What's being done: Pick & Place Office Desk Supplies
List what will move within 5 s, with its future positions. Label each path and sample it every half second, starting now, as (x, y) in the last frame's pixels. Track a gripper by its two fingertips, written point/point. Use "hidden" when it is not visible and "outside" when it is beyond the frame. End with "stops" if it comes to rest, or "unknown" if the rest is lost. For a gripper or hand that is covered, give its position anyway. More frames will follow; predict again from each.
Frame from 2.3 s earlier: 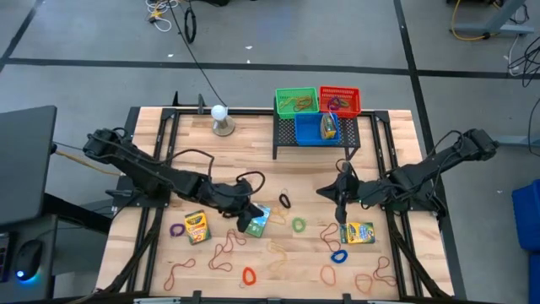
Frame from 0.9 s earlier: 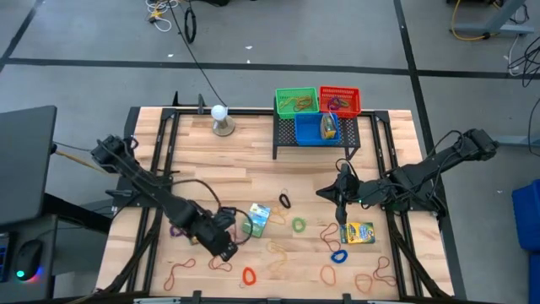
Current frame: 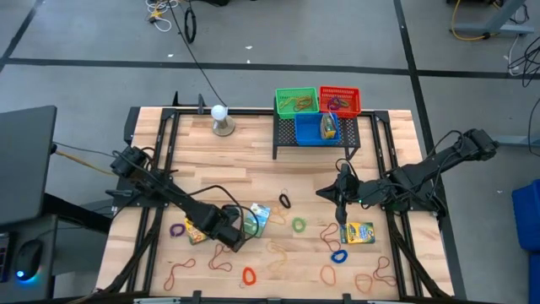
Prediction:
red rubber band: (235, 240) (234, 231) (258, 209) (270, 191) (271, 187) (272, 182) (273, 180) (281, 167) (294, 149) hidden hidden
robot's left gripper: (226, 232)/(230, 235) (232, 227)/(232, 227) (261, 199)/(261, 199) (268, 183)/(268, 183) (270, 180)/(270, 180) (271, 176)/(271, 176) (272, 178)/(272, 178) (261, 162)/(263, 167) (255, 153)/(255, 154) stops
robot's right gripper: (316, 193)/(316, 193) (316, 193)/(316, 193) (316, 193)/(316, 192) (312, 179)/(312, 179) (286, 191)/(289, 186) (272, 186)/(277, 176) (267, 179)/(268, 178) (275, 177)/(275, 177) (297, 115)/(297, 115) (296, 101)/(297, 101) (295, 102)/(301, 94)

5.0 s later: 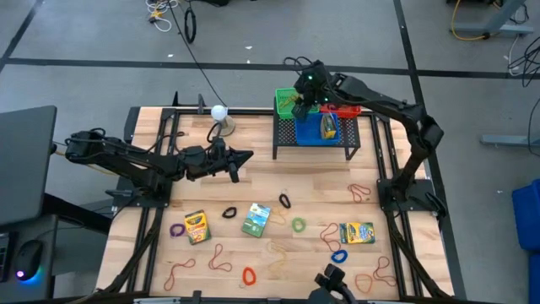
robot's left gripper: (253, 152)/(254, 153) (254, 154)/(254, 154) (254, 154)/(254, 154) (255, 159)/(255, 159) (257, 174)/(257, 174) (246, 186)/(246, 186) (247, 198)/(247, 199) stops
robot's right gripper: (295, 102)/(301, 94) (297, 96)/(304, 92) (297, 93)/(309, 90) (303, 113)/(304, 112) (320, 162)/(320, 162) (320, 189)/(321, 187) (305, 212)/(306, 211) (287, 208)/(293, 205) (286, 201)/(292, 198) (292, 199)/(293, 198) (307, 187)/(307, 186)

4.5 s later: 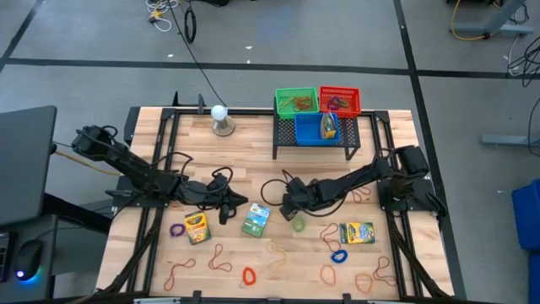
black hair tie: (284, 201) hidden hidden (304, 149) hidden hidden hidden hidden hidden hidden hidden
robot's left gripper: (248, 200)/(248, 201) (248, 200)/(248, 201) (248, 200)/(248, 201) (248, 199)/(249, 200) (249, 196)/(249, 198) (250, 188)/(250, 189) (250, 188)/(250, 189) (250, 188)/(250, 189) (250, 188)/(250, 189) (250, 187)/(250, 188) (252, 176)/(252, 177)
robot's right gripper: (292, 199)/(293, 198) (307, 187)/(307, 186) (310, 180)/(311, 180) (313, 132)/(313, 132) (381, 79)/(381, 79) (362, 72)/(362, 72) (350, 95)/(350, 95) (343, 102)/(343, 102) (344, 104)/(345, 103) (344, 102)/(352, 101) (338, 109)/(339, 109)

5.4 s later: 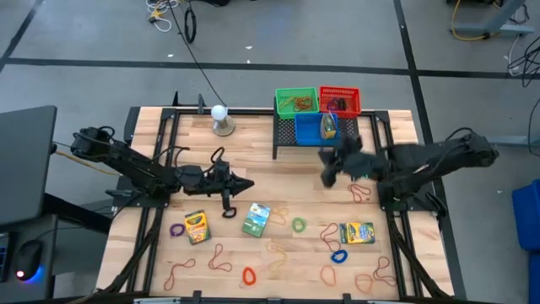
red rubber band: (330, 237) (330, 237) (330, 237) (330, 237) (330, 237) (330, 237) (329, 236) (326, 233) hidden hidden (275, 188)
robot's left gripper: (254, 183)/(254, 183) (250, 185)/(250, 185) (249, 179)/(249, 180) (250, 184)/(250, 184) (250, 184)/(250, 185) (250, 184)/(250, 185) (251, 184)/(252, 184) (261, 184)/(261, 185) (266, 185)/(268, 190) (272, 180)/(274, 188) (278, 181)/(279, 183)
robot's right gripper: (318, 153)/(319, 153) (327, 205)/(327, 204) (338, 240)/(338, 234) (338, 243)/(339, 234) (328, 234)/(327, 224) (330, 236)/(326, 225) (327, 232)/(326, 232) (318, 226)/(318, 226) (296, 205)/(296, 205) (282, 182)/(282, 182) (279, 180)/(279, 180)

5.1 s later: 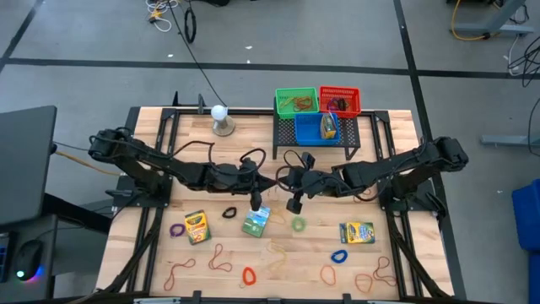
red rubber band: (275, 188) (261, 163) (272, 103) (291, 100) (293, 103) stops
robot's left gripper: (276, 182)/(277, 182) (264, 153)/(264, 154) (272, 96)/(273, 96) (293, 92)/(293, 92) (290, 92)/(292, 94) (280, 87)/(285, 92) (282, 113)/(282, 113) (258, 160)/(258, 161) (247, 181)/(247, 181) (243, 185)/(243, 185) (240, 187)/(240, 187)
robot's right gripper: (279, 180)/(279, 180) (278, 184)/(281, 179) (280, 183)/(280, 182) (297, 175)/(297, 175) (302, 169)/(302, 169) (302, 169)/(302, 169) (312, 166)/(312, 166) (300, 185)/(300, 185) (302, 195)/(302, 195) (295, 213)/(295, 211) (293, 225)/(297, 214)

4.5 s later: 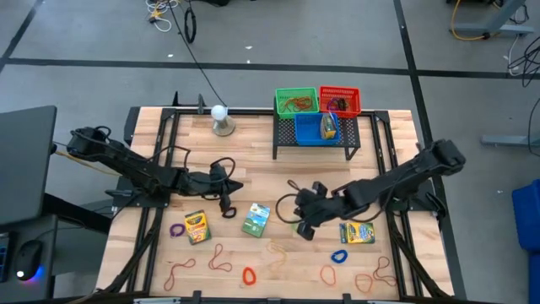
green hair tie: (299, 225) hidden hidden hidden (299, 225) hidden hidden hidden hidden (295, 205) hidden
robot's right gripper: (295, 213)/(295, 211) (293, 225)/(297, 214) (296, 216)/(299, 208) (294, 219)/(296, 211) (294, 216)/(294, 216) (298, 224)/(300, 218) (298, 226)/(300, 221) (299, 225)/(300, 222) (294, 216)/(294, 216) (296, 184)/(296, 183) (303, 105)/(304, 104)

